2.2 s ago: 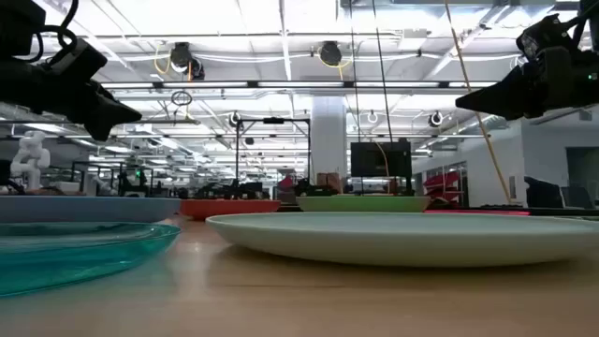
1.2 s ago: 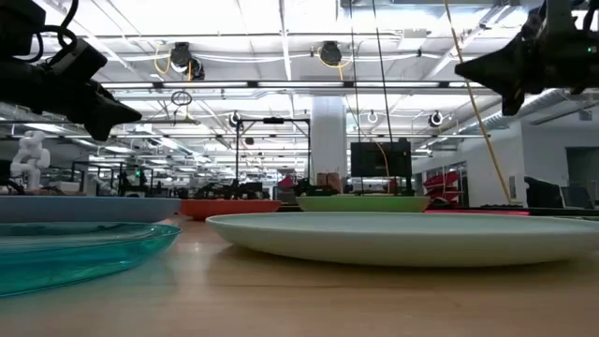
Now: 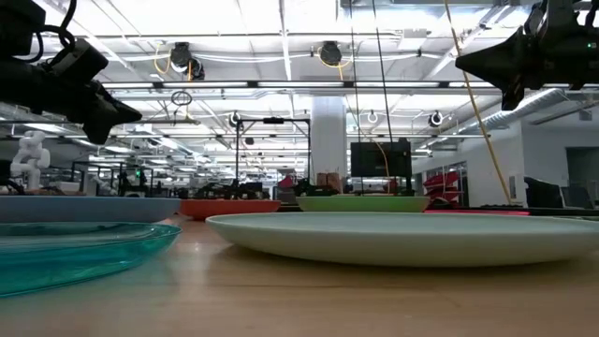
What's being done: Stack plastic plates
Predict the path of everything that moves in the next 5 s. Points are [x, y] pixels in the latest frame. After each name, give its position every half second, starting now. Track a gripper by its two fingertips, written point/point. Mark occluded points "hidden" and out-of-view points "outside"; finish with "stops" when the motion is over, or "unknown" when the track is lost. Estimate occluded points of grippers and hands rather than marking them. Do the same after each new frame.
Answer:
robot's left gripper: [142, 115]/[144, 117] [156, 91]/[157, 89] [149, 54]/[149, 49] [169, 34]/[169, 29] [238, 47]/[240, 44] [302, 104]/[304, 104] [341, 149]/[341, 150] [344, 149]/[345, 150] [346, 149]/[347, 149] [343, 151]/[347, 151] [346, 163]/[353, 164]
robot's right gripper: [458, 64]/[458, 64] [458, 65]/[458, 65] [453, 38]/[453, 38] [441, 13]/[441, 13] [438, 29]/[438, 29] stops

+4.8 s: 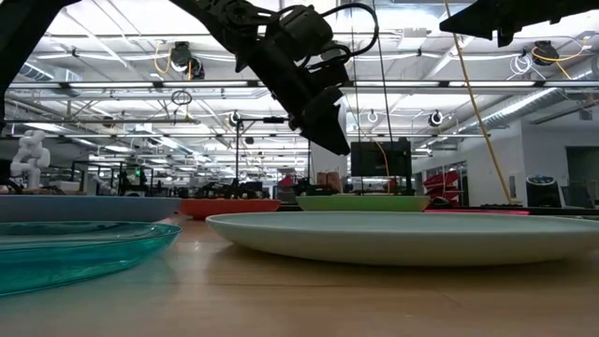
green plastic plate: [363, 206] [363, 206] [363, 206] [363, 206] [363, 206] [363, 206] [363, 206] [358, 193] [353, 181] [348, 168] [366, 97]
red plastic plate: [228, 209] [228, 209] [228, 209] [228, 209] [228, 209] [228, 209] [228, 209] [224, 209] [220, 209] stops
robot's left gripper: [341, 152]/[348, 152] [356, 169]/[362, 171] [360, 167]/[367, 170] [357, 190]/[364, 196] [356, 192]/[362, 198] [349, 197]/[355, 204] [350, 199]/[353, 202] [351, 201]/[351, 201] [357, 193]/[357, 193] [355, 155]/[355, 155] [364, 59]/[364, 58]

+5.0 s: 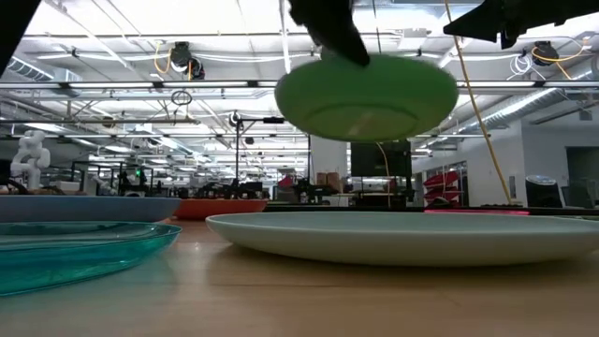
green plastic plate: [366, 97] [384, 58] [401, 77] [402, 99] [398, 112] [392, 123] [402, 193] [402, 201] stops
robot's left gripper: [364, 59]/[364, 58] outside outside [400, 8]/[400, 6] [382, 26]/[382, 22] [381, 31]/[381, 22] [378, 39]/[379, 18] [289, 70]/[281, 62] [228, 87]/[220, 84] [219, 136]/[220, 134] [196, 170]/[200, 169]
robot's right gripper: [445, 29]/[445, 29] [444, 26]/[444, 26] [448, 15]/[448, 15] [449, 17]/[449, 17] [449, 16]/[449, 16] [449, 16]/[449, 16] [449, 16]/[449, 16] [447, 19]/[447, 19] [416, 42]/[416, 42] [400, 64]/[400, 64] [394, 56]/[394, 56]

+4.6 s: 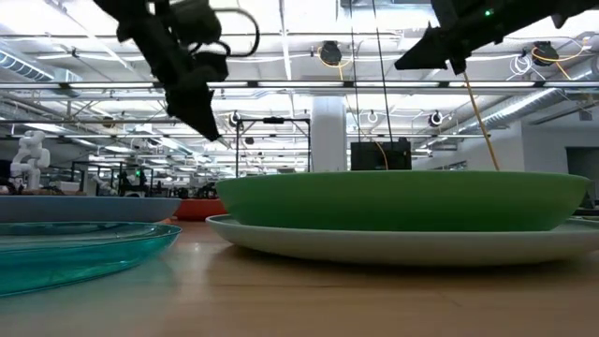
red plastic plate: [215, 209] [215, 209] [215, 209] [215, 209] [215, 209] [215, 209] [215, 209] [215, 209] [215, 206] [215, 193] [219, 194]
robot's left gripper: [214, 141]/[217, 140] [194, 177]/[198, 176] [202, 188]/[206, 187] [199, 192]/[203, 192] [196, 193]/[200, 193] [193, 193]/[199, 193] [195, 193]/[203, 193] [197, 194]/[205, 193] [194, 201]/[202, 202] [196, 213]/[205, 215] [201, 213]/[205, 214]

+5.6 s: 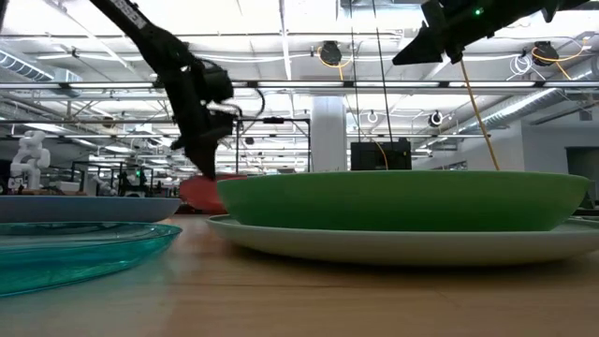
red plastic plate: [234, 194] [270, 134] [306, 74] [337, 90] [359, 150] [365, 178] [372, 187] [378, 189] hidden hidden hidden
robot's left gripper: [213, 178]/[214, 178] [234, 125]/[235, 125] [272, 90]/[272, 89] [296, 125]/[296, 124] [293, 155]/[294, 154] [293, 152]/[297, 149] [214, 160]/[214, 160] [166, 162]/[162, 164] [161, 169]/[157, 169] [112, 190]/[111, 190] [130, 187]/[127, 188]

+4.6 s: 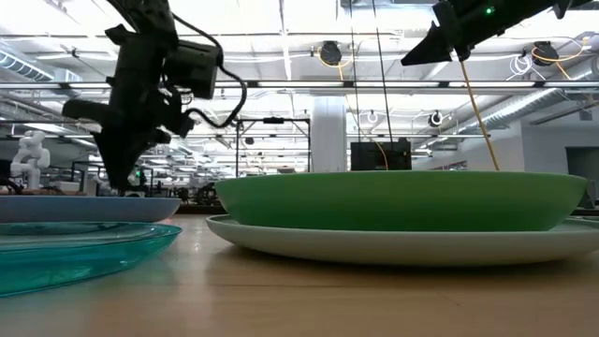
robot's left gripper: [115, 187]/[114, 187] [131, 187]/[126, 188] [150, 188]/[144, 189] [153, 187]/[145, 189] [157, 188]/[149, 190] [157, 188]/[149, 190] [159, 187]/[148, 190] [158, 197]/[142, 199] [145, 208]/[127, 212] [140, 209]/[131, 211] [136, 207]/[135, 207]

